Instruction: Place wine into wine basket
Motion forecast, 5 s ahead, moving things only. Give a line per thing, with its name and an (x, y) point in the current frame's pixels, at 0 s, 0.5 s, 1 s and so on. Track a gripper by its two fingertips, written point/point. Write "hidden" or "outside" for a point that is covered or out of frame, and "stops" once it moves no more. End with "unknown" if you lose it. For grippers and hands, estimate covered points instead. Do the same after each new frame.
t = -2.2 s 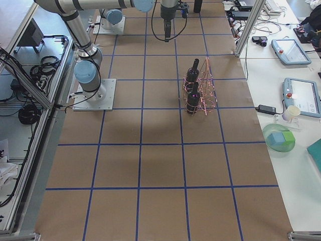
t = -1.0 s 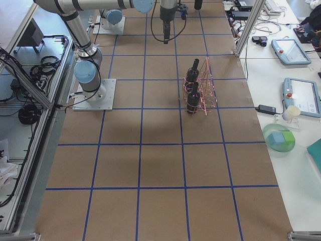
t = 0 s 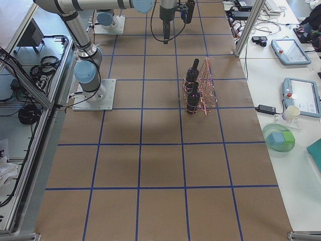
dark wine bottle: (190, 10) (181, 21) (172, 31) (173, 30) (176, 32) (178, 33) (176, 33) (175, 33) stops
robot's left gripper: outside (183, 5)/(183, 8) (174, 14)/(175, 17) (175, 13)/(176, 16) (180, 15)/(181, 18) (180, 17)/(181, 20) (179, 17)/(180, 19) (177, 17)/(178, 20) (177, 18)/(178, 20) (177, 17)/(178, 21) (177, 14)/(178, 21)

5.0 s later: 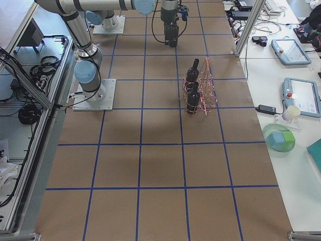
robot's left gripper: (177, 14)/(178, 21) (177, 2)/(179, 10) outside outside outside outside outside stops
robot's right gripper: (166, 35)/(167, 45) (167, 35)/(167, 45) (172, 33)/(173, 42) (178, 20)/(179, 29) (177, 12)/(177, 20) (174, 11)/(173, 19) (174, 12)/(173, 20) (175, 16)/(174, 24) (175, 18)/(174, 26) (174, 21)/(173, 25) (174, 21)/(173, 24)

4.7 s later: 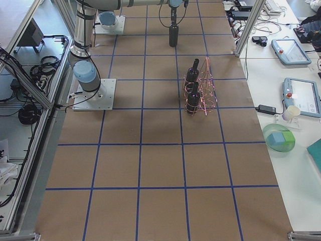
dark wine bottle: (174, 33) (176, 34) (177, 34) (179, 35) (179, 42) (178, 50) (180, 61) (184, 67) (189, 71) (194, 75) (195, 77)
robot's right gripper: (174, 22)/(173, 25) (174, 21)/(174, 24) (178, 18)/(178, 21) (179, 21)/(180, 24) (181, 27)/(183, 30) (177, 33)/(180, 35) (178, 43)/(181, 46) (185, 50)/(188, 53) (193, 56)/(196, 59) (194, 59)/(197, 62) (194, 62)/(198, 65)

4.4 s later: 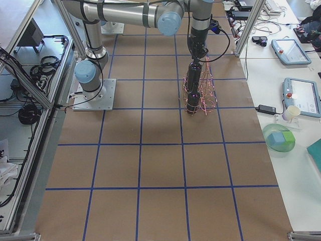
dark wine bottle: (194, 75) (195, 77) (195, 79) (195, 81) (194, 83) (194, 85) (194, 86) stops
robot's right gripper: (194, 59)/(197, 62) (194, 61)/(197, 65) (196, 63)/(199, 66) (196, 65)/(199, 68) (195, 68)/(198, 71) (196, 69)/(198, 73) (196, 70)/(198, 74) (194, 72)/(197, 76) (194, 73)/(197, 77) (191, 65)/(198, 73) (181, 48)/(185, 58)

